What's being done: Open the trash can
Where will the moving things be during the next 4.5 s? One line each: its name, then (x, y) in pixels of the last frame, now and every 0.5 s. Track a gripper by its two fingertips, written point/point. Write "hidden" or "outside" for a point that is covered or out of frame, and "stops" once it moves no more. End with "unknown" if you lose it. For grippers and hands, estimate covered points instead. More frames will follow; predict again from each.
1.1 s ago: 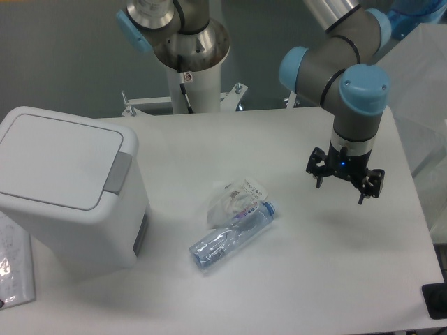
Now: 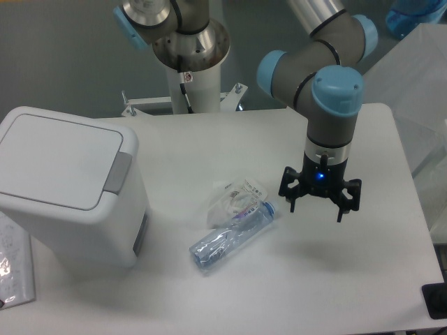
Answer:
white trash can lid: (59, 161) (59, 161) (59, 161) (59, 161) (59, 161) (37, 146) (15, 131) (6, 130) stops
gripper: (334, 218)/(292, 208) (296, 241)/(247, 236) (224, 227)/(170, 216) (192, 195)/(139, 182) (175, 192)/(124, 178) (175, 193)/(125, 179) (176, 194)/(126, 181) (177, 195)/(126, 181) (248, 203)/(198, 193) (335, 203)/(288, 199)

